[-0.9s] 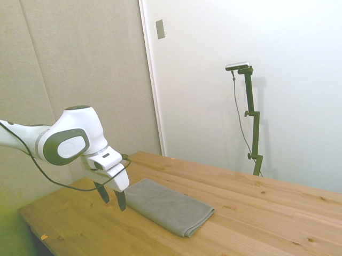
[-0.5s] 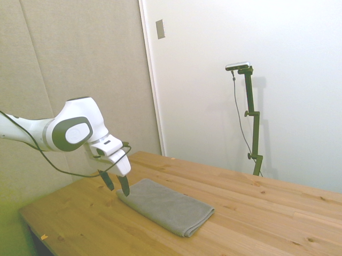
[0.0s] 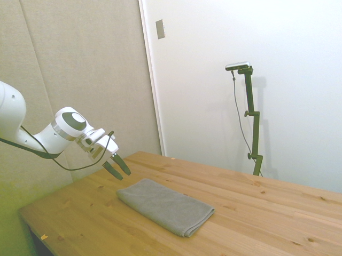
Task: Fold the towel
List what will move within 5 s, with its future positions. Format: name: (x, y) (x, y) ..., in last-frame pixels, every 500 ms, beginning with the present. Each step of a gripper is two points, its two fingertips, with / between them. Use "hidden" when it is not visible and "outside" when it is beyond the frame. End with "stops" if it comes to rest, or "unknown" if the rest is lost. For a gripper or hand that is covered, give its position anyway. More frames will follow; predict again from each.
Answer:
gray towel: (165, 206) (165, 206) (165, 206) (165, 206) (165, 207) (166, 207) (167, 207) (167, 206) (169, 205) (174, 207) (180, 208)
gripper: (129, 173)/(122, 178) (123, 179)/(119, 184) (125, 183)/(120, 188) (135, 189)/(129, 192) (135, 190)/(129, 193) (133, 194)/(128, 196) (132, 196)/(130, 196) (133, 188)/(133, 188) (143, 177)/(143, 177) (165, 185)/(165, 185) (177, 195)/(177, 195)

